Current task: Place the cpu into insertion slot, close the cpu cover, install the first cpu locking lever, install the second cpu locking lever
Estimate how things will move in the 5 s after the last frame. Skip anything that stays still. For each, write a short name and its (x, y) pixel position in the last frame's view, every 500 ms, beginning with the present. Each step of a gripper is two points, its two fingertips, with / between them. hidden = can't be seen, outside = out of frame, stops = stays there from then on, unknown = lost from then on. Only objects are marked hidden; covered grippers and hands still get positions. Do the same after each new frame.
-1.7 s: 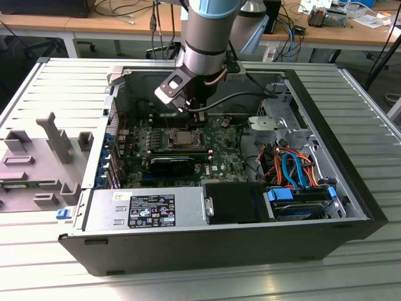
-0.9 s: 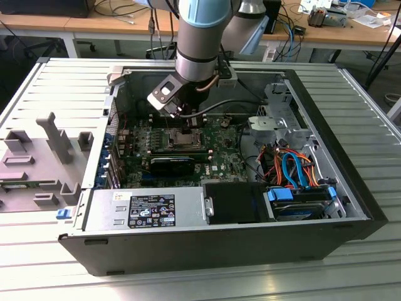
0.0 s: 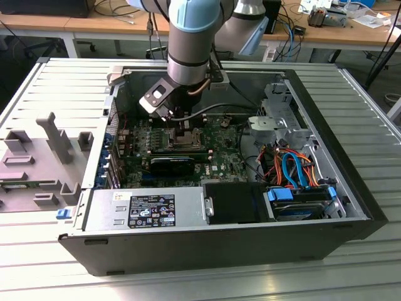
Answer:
gripper: (179, 136)/(179, 135) (179, 137)/(179, 136) (179, 138)/(179, 138) (179, 139)/(179, 139) (179, 140)/(179, 140) (179, 139)/(179, 139) (179, 135)/(179, 134) (180, 132)/(180, 132) (183, 131)/(183, 131) (185, 128)/(185, 128) (185, 124)/(185, 124)

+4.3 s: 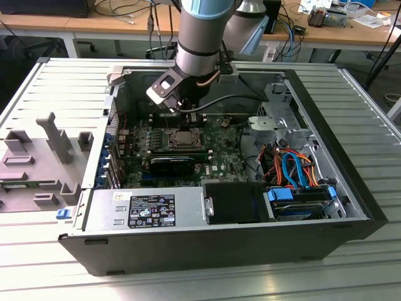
gripper: (184, 129)/(184, 129) (185, 126)/(185, 126) (185, 120)/(185, 120) stops

